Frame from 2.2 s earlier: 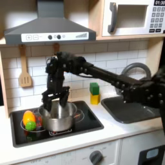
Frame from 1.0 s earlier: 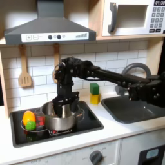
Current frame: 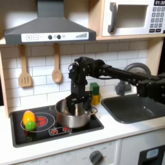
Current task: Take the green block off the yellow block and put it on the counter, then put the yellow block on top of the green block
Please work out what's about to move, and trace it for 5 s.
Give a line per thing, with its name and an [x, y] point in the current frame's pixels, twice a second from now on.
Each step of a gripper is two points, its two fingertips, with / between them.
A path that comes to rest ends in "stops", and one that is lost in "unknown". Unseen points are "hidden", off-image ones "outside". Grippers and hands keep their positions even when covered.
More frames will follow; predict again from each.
gripper: [71, 113]/[83, 109] [70, 104]/[81, 100] [66, 101]/[77, 97] [56, 106]/[68, 101] [43, 111]/[55, 106] [38, 116]/[50, 109] [37, 115]/[49, 109] [37, 115]/[49, 109] [37, 115]/[49, 109] [36, 115]/[48, 109] [27, 114]/[38, 108]

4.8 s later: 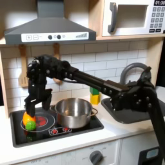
orange toy carrot: [29, 120] [29, 120] [32, 120] [36, 119] [35, 119] [32, 120] [34, 119] [30, 120] [26, 120] stops
gripper: [30, 115]/[41, 108] [23, 115]/[35, 108] [11, 124]/[23, 118] [14, 127]/[27, 120] [17, 120]/[30, 113] [18, 122]/[31, 114] [17, 119]/[30, 112] [15, 120]/[28, 113] [22, 123]/[34, 116] [21, 121]/[33, 114] [19, 119]/[28, 114]

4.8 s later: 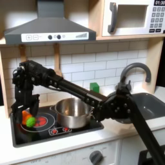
gripper: [18, 120]/[29, 114] [19, 120]/[27, 116] [20, 121]/[27, 117] [28, 120]/[32, 118] [37, 121]/[37, 121] [41, 119]/[41, 119] [45, 113]/[45, 113] [53, 111]/[53, 111] [60, 115]/[60, 115] [67, 116]/[67, 116] [67, 115]/[69, 115]

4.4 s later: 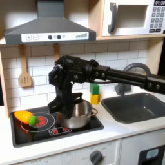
gripper: [65, 116]/[65, 116] [68, 115]/[68, 115] [63, 117]/[73, 114] [61, 118]/[75, 113] [61, 118]/[75, 113] [66, 111]/[79, 107] [69, 108]/[82, 104] [76, 105]/[89, 102] [86, 104]/[99, 100] [87, 101]/[100, 97] [88, 99]/[101, 95]

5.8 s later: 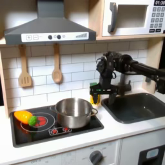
gripper: [95, 102]/[108, 102] [98, 97]/[110, 95] [94, 94]/[105, 91] [87, 95]/[98, 92] [86, 94]/[97, 91] [88, 96]/[97, 93] [91, 96]/[96, 94] [88, 97]/[99, 94] [89, 93]/[100, 89] [87, 93]/[98, 89] [86, 93]/[94, 90]

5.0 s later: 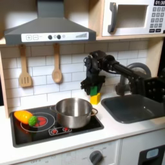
green block: [94, 90] [94, 91] [96, 92] [98, 96] [102, 102] [109, 110] [111, 112] [111, 113] [109, 115] [108, 116] [108, 117]
gripper: [86, 93]/[94, 90] [87, 94]/[93, 92] [90, 94]/[95, 92] [90, 94]/[96, 92] [94, 106]/[101, 104] [103, 114]/[110, 112] [106, 114]/[113, 112] [104, 116]/[111, 114] [103, 119]/[109, 117] [100, 119]/[112, 116] [100, 118]/[112, 115]

